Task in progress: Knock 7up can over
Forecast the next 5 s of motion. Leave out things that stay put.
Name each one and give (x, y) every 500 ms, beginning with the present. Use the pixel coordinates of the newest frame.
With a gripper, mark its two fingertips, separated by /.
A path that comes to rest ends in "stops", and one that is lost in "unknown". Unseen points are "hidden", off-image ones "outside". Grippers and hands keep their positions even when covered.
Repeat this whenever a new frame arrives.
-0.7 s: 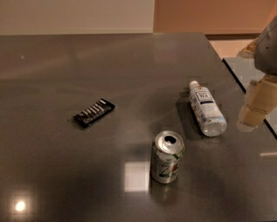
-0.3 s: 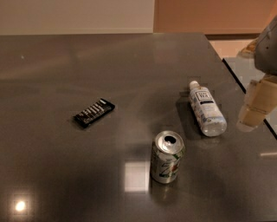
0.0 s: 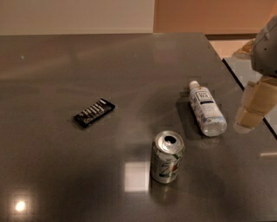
7up can: (167, 157) (167, 157) (167, 157) (167, 157) (167, 157) (167, 157) (167, 157) (166, 156) (166, 150) (165, 138) (167, 134)
robot gripper: (233, 55)/(239, 131) (210, 72)/(225, 147) (189, 88)/(213, 165) (172, 102)/(201, 182) (163, 108)/(192, 191) (158, 114)/(184, 195) (155, 121)/(175, 191) (153, 133)/(163, 170) (151, 131)/(160, 162) (148, 119)/(156, 151) (148, 119)/(158, 149)

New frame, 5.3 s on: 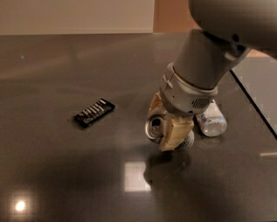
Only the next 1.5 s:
7up can: (170, 132) (167, 131) (164, 132) (162, 133)
robot gripper: (149, 120)/(161, 149) (146, 122)/(160, 149) (142, 124)/(159, 151) (140, 126)/(158, 152)

